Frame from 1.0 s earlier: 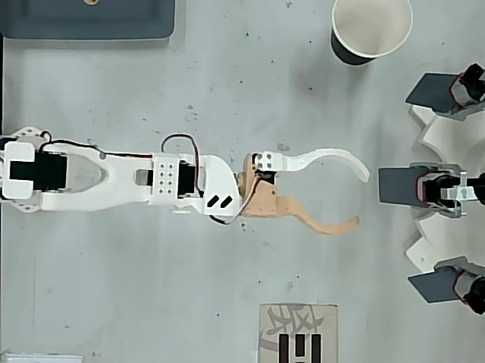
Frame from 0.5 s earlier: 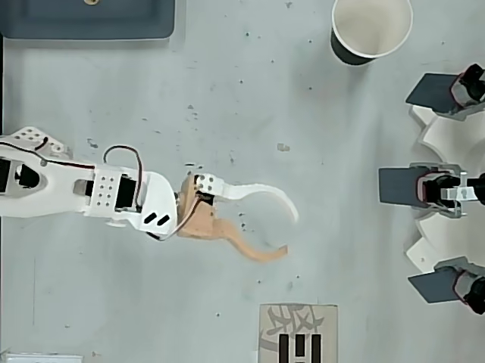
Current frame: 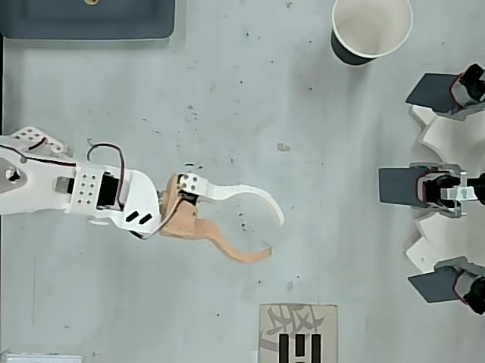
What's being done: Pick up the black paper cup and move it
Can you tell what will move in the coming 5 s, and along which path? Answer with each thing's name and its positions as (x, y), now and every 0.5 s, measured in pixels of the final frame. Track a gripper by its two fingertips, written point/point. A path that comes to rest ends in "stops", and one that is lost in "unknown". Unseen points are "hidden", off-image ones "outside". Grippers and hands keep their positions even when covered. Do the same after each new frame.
gripper: (254, 225)/(255, 220) (245, 205)/(246, 197) (238, 175)/(238, 154) (241, 146)/(236, 109) (281, 107)/(269, 62) (316, 80)/(302, 35) (348, 61)/(332, 16) (370, 45)/outside (372, 40)/outside (373, 32)/outside (373, 32)/(361, 3)

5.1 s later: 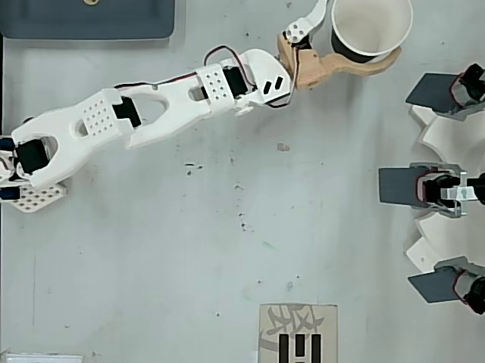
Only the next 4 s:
black paper cup with white interior: (371, 23) (371, 23) (371, 28) (348, 43) (325, 58) (298, 87) (265, 137) (267, 181) (302, 184)
gripper: (374, 32)/(363, 4) (375, 31)/(367, 11) (374, 32)/(369, 20) (364, 41)/(360, 29) (331, 65)/(327, 54) (293, 99)/(289, 87) (268, 146)/(267, 133) (268, 189)/(269, 176) (304, 193)/(305, 180)

